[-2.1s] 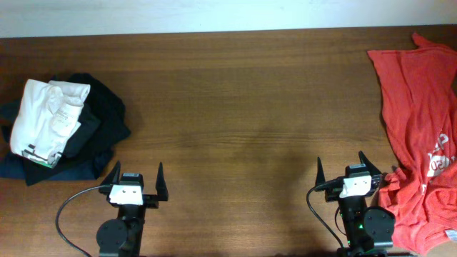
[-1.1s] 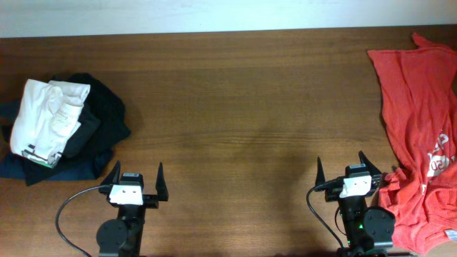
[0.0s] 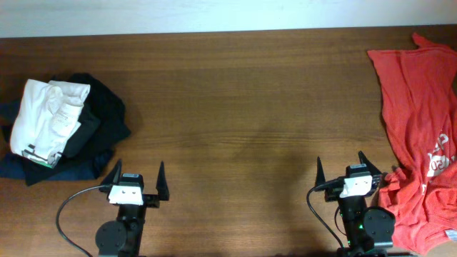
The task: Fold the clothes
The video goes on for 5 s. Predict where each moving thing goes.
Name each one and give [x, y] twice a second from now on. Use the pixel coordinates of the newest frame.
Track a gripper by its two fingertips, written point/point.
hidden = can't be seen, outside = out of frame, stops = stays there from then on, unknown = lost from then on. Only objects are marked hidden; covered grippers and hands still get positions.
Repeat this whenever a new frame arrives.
red T-shirt: [425, 139] [425, 139] [425, 139] [425, 139] [417, 137] [379, 135] [341, 133] [318, 131] [318, 130] [279, 113] [250, 118]
robot's left gripper: [121, 161]/[160, 164] [118, 159]/[159, 162] [113, 155]/[155, 157] [113, 157]/[155, 159] [113, 157]/[155, 159] [113, 157]/[155, 159] [123, 156]/[163, 161] [205, 153]/[232, 161] [225, 153]/[225, 153] [192, 150]/[221, 144] [239, 169]/[239, 169]
robot's right gripper: [320, 158]/[358, 152] [327, 155]/[367, 152] [374, 166]/[401, 184] [383, 180]/[392, 189] [384, 172]/[396, 184] [331, 160]/[331, 160] [279, 133]/[310, 133] [341, 157]/[372, 173] stops

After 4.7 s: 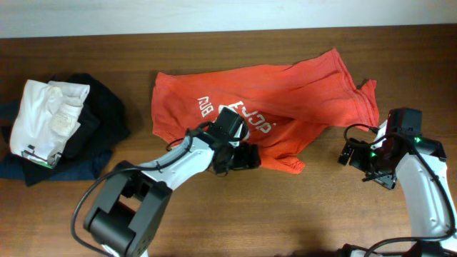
red T-shirt: [264, 106] [241, 127] [227, 132] [226, 132] [217, 129] stops
robot's left gripper: [232, 165]/[257, 162] [179, 174]/[179, 174] [155, 175]/[155, 175] [155, 174]/[155, 174] [155, 173]/[155, 173] [155, 172]/[155, 172] [155, 170]/[155, 170] stops
robot's right gripper: [340, 158]/[372, 175] [340, 158]/[372, 174] [318, 158]/[341, 166] [311, 183]/[323, 187] [335, 113]/[354, 122] [312, 151]/[333, 147] [311, 148]/[321, 141] [292, 151]/[304, 152] [300, 142]/[316, 147] [303, 146]/[316, 150] [320, 160]/[320, 160]

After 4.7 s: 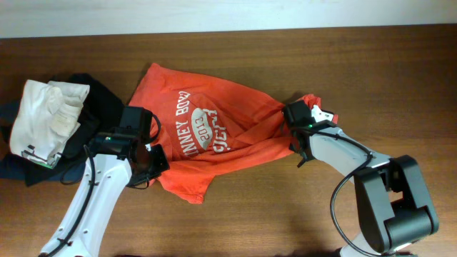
red T-shirt: [216, 128] [221, 130] [227, 133] [230, 136] [229, 130] [228, 115] [238, 99] [246, 58] [256, 100] [254, 114] [253, 113]
robot's left gripper: [156, 169]/[156, 169] [156, 168]/[156, 168] [156, 167]/[156, 167] [156, 167]/[156, 167] [156, 167]/[156, 167] [99, 88]/[99, 88] [91, 34]/[91, 34] outside [166, 169]/[166, 169] [157, 169]/[157, 169] [167, 121]/[167, 121]
robot's right gripper: [312, 145]/[317, 147] [333, 161]/[333, 161] [348, 167]/[348, 167] [336, 168]/[355, 175] [342, 182]/[342, 183] [375, 93]/[375, 93] [398, 38]/[399, 38] [439, 13]/[439, 13] [364, 164]/[364, 164] [387, 175]/[387, 175] [371, 123]/[371, 124]

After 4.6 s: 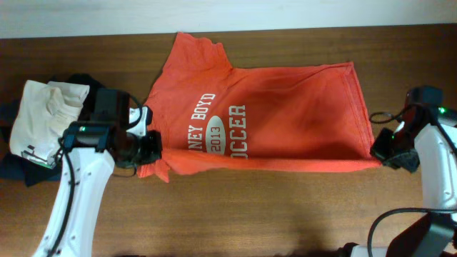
red T-shirt: [253, 114] [253, 113] [252, 111] [253, 117] [256, 134] [258, 144] [258, 144] [258, 146] [258, 146] [258, 146] [261, 162]
robot's left gripper: [159, 152]/[159, 152] [166, 118]/[166, 118] [142, 152]/[171, 143] [150, 161]/[157, 160] [152, 195]/[152, 195] [145, 95]/[177, 93] [176, 87]/[183, 87] [176, 109]/[176, 109] [176, 111]/[176, 111] [176, 111]/[176, 111] [160, 118]/[160, 118]
robot's right gripper: [382, 162]/[383, 162] [369, 123]/[369, 123] [362, 148]/[376, 154] [366, 153]/[375, 158] [379, 197]/[380, 197] [358, 144]/[376, 155] [344, 139]/[365, 148] [346, 99]/[366, 106] [351, 93]/[366, 100] [359, 94]/[359, 94] [376, 138]/[377, 138]

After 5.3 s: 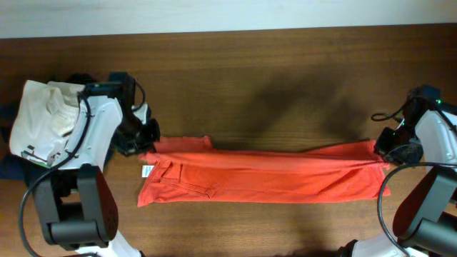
red T-shirt: [262, 173] [262, 174] [262, 175] [262, 176] [262, 176] [262, 176] [262, 176] [262, 176] [262, 168] [262, 151] [262, 145]
robot's left gripper: [154, 150]/[154, 150] [153, 150]/[171, 144] [203, 141]/[207, 140] [234, 161]/[234, 161] [239, 164]/[239, 164] [192, 141]/[217, 142] [165, 140]/[192, 133] [165, 139]/[192, 132] [174, 177]/[192, 172] [170, 130]/[186, 124] [165, 133]/[183, 126]
robot's right gripper: [387, 162]/[387, 163] [367, 172]/[376, 177] [362, 175]/[371, 180] [362, 175]/[371, 180] [361, 175]/[371, 180] [361, 174]/[372, 181] [363, 169]/[388, 176] [363, 167]/[375, 170] [363, 166]/[370, 168] [361, 139]/[380, 146] [366, 149]/[387, 153]

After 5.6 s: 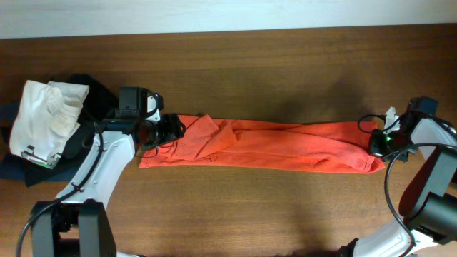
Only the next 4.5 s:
red T-shirt: [262, 145] [237, 143] [230, 143] [230, 143] [209, 143] [235, 147] [243, 148] [247, 140] [257, 129] [249, 136]
robot's left gripper: [165, 134]/[183, 127] [163, 136]/[183, 129] [162, 139]/[183, 131] [139, 135]/[165, 131] [161, 143]/[162, 143] [248, 142]/[248, 142] [222, 109]/[244, 111] [169, 106]/[190, 100] [190, 102]/[212, 100] [211, 135]/[228, 136]
robot's right gripper: [370, 153]/[371, 153] [291, 138]/[292, 138] [246, 148]/[257, 146] [305, 147]/[318, 148] [311, 146]/[325, 148] [339, 145]/[356, 149] [305, 145]/[319, 146] [267, 132]/[268, 132] [283, 136]/[305, 133] [309, 118]/[320, 118]

